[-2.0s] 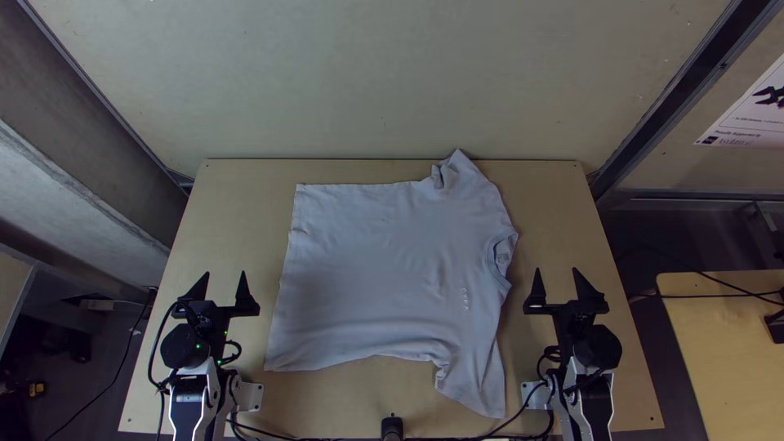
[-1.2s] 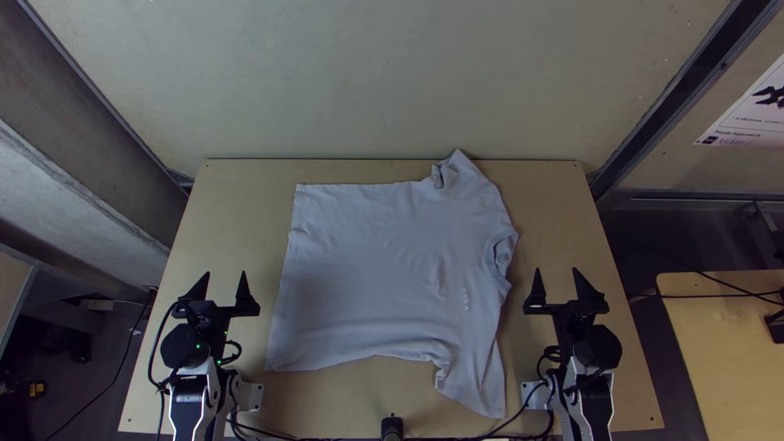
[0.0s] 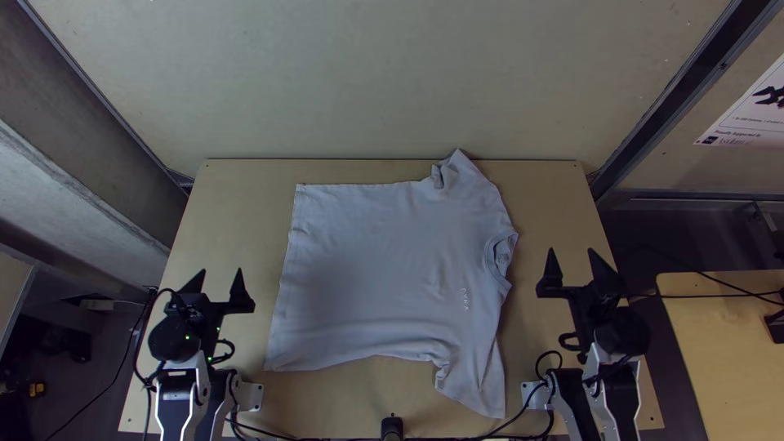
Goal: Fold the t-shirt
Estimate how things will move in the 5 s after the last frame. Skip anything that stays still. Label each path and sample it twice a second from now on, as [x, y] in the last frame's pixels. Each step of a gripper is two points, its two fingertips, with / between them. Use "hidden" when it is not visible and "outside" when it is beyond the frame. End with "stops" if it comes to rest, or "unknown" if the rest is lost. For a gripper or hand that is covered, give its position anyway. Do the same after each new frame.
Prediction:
robot's left gripper: [204, 270]/[244, 269] [183, 210]/[228, 210] [218, 177]/[258, 181] [251, 171]/[286, 172] [270, 181]/[300, 179] [274, 187]/[303, 186] [281, 187]/[310, 187] [284, 187]/[312, 187] [278, 183]/[308, 183] stops
robot's right gripper: [547, 247]/[589, 247] [559, 192]/[605, 191] [553, 143]/[597, 143] [529, 134]/[566, 136] [507, 142]/[539, 148] [504, 137]/[535, 144] [498, 150]/[527, 156] [492, 154]/[521, 160] [475, 175]/[501, 179] [465, 176]/[492, 179] [477, 170]/[503, 175]

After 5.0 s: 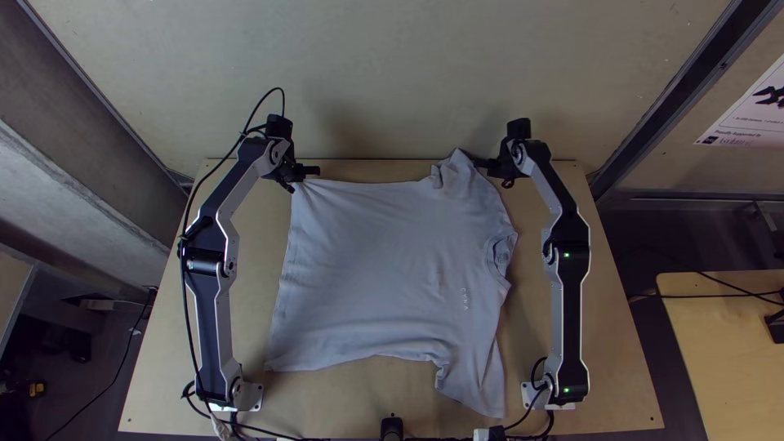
light grey t-shirt: [394, 277] [394, 277] [394, 277] [394, 277] [397, 272] [399, 265] [394, 260] [393, 268] [393, 276] [393, 283] [393, 283]
robot's left gripper: [277, 177]/[307, 177] [282, 176]/[308, 176] [295, 176]/[295, 176] [295, 175]/[295, 175] [283, 173]/[308, 173] [297, 159]/[297, 159] [271, 163]/[296, 160] [289, 180]/[289, 180] [280, 191]/[285, 190] [281, 221]/[281, 221] [267, 235]/[297, 234]
robot's right gripper: [477, 170]/[503, 175] [482, 156]/[509, 162] [469, 167]/[496, 171] [460, 176]/[487, 177] [468, 172]/[495, 173] [482, 155]/[509, 158] [485, 157]/[514, 160] [486, 173]/[517, 175] [492, 198]/[523, 200] [491, 224]/[522, 225] [493, 235]/[524, 237]

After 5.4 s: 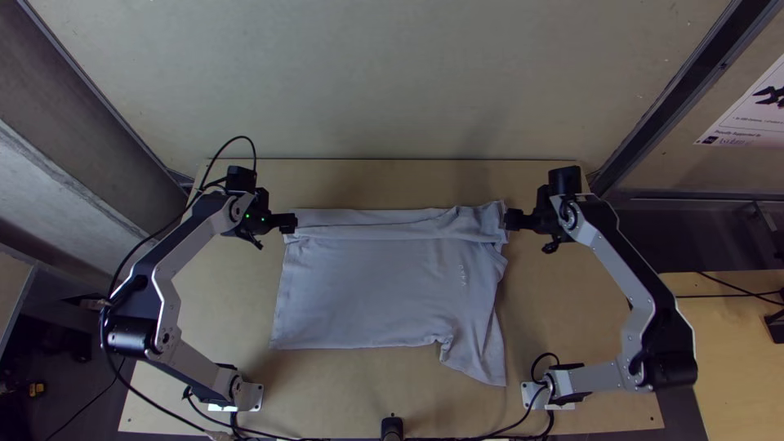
robot's left gripper: [263, 230]/[293, 228] [246, 249]/[280, 252] [242, 304]/[274, 314] [252, 328]/[282, 344] [251, 337]/[282, 352] [258, 340]/[288, 356] [265, 330]/[296, 345] [266, 325]/[297, 340] [265, 325]/[296, 338] [260, 323]/[292, 335] [257, 321]/[288, 333]
robot's right gripper: [506, 221]/[539, 225] [522, 242]/[559, 246] [518, 278]/[555, 281] [510, 301]/[547, 302] [508, 315]/[544, 315] [503, 333]/[538, 331] [497, 341]/[531, 337] [487, 336]/[520, 332] [476, 330]/[507, 324] [487, 322]/[520, 321] [511, 328]/[547, 329]

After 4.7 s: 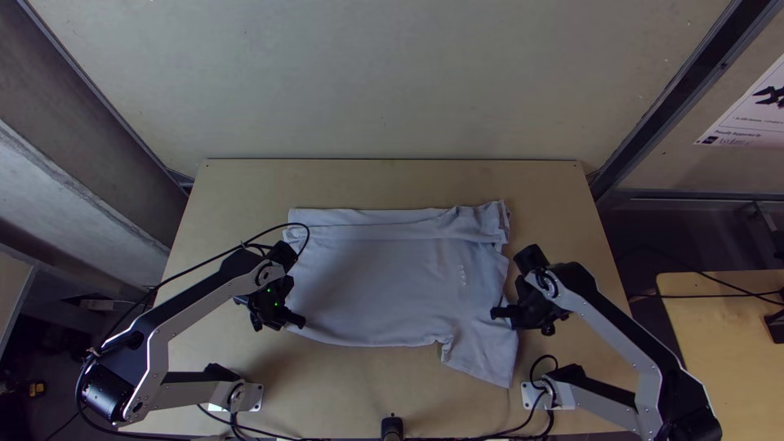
light grey t-shirt: [399, 283] [405, 280] [406, 271] [406, 258] [405, 246] [403, 240] stops
robot's left gripper: [260, 323]/[291, 335] [255, 320]/[286, 332] [256, 310]/[287, 322] [258, 283]/[290, 292] [263, 247]/[295, 255] [266, 229]/[296, 235] [270, 231]/[300, 237] [261, 225]/[291, 228] [258, 233]/[280, 223] [262, 246]/[278, 233] [270, 250]/[286, 238]
robot's right gripper: [495, 328]/[529, 328] [516, 329]/[552, 329] [515, 304]/[551, 305] [507, 273]/[543, 274] [505, 236]/[539, 238] [496, 213]/[528, 215] [489, 214]/[519, 215] [497, 207]/[528, 209] [514, 179]/[550, 183] [541, 168]/[580, 177] [543, 185]/[582, 194]

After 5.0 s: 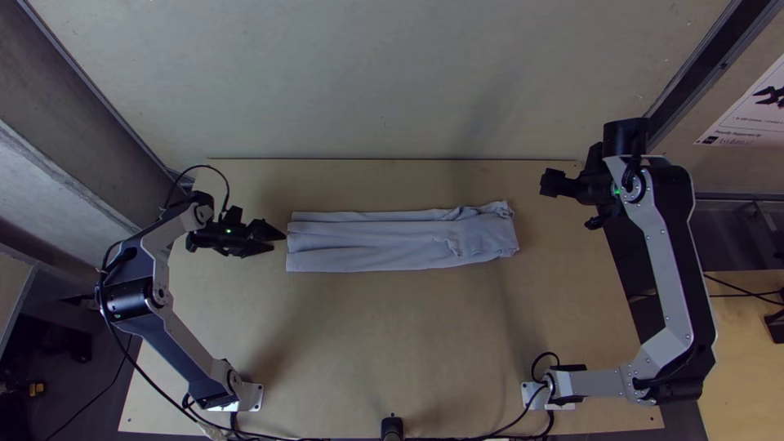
light grey t-shirt: [402, 239] [403, 239] [409, 238] [370, 238] [331, 238] [292, 239] [297, 235] [312, 234] [333, 237] stops
robot's left gripper: [270, 250]/[286, 238] [301, 246]/[319, 236] [324, 241]/[347, 236] [319, 240]/[343, 236] [248, 240]/[274, 231] [195, 239]/[227, 236] [203, 208]/[240, 219] [268, 196]/[301, 213] [312, 210]/[342, 226] [363, 223]/[393, 227] [372, 211]/[402, 209]
robot's right gripper: [543, 185]/[582, 194] [541, 192]/[580, 201] [540, 200]/[579, 208] [536, 212]/[574, 219] [529, 212]/[567, 220] [518, 218]/[554, 226] [519, 223]/[555, 232] [528, 228]/[564, 238] [538, 230]/[574, 243] [537, 236]/[572, 248] [532, 238]/[566, 249]

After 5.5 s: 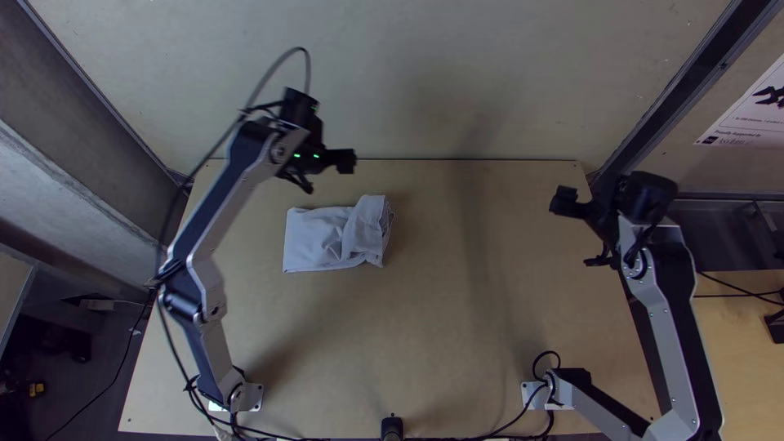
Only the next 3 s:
robot's left gripper: [318, 167]/[352, 166] [215, 133]/[258, 131] [127, 148]/[186, 149] [134, 241]/[186, 233] [179, 269]/[222, 262] [192, 275]/[232, 268] [192, 273]/[232, 267]
robot's right gripper: [554, 186]/[595, 193] [607, 124]/[665, 126] [649, 174]/[712, 175] [618, 264]/[676, 263] [552, 256]/[596, 255] [531, 266]/[569, 265] [533, 266]/[572, 266]

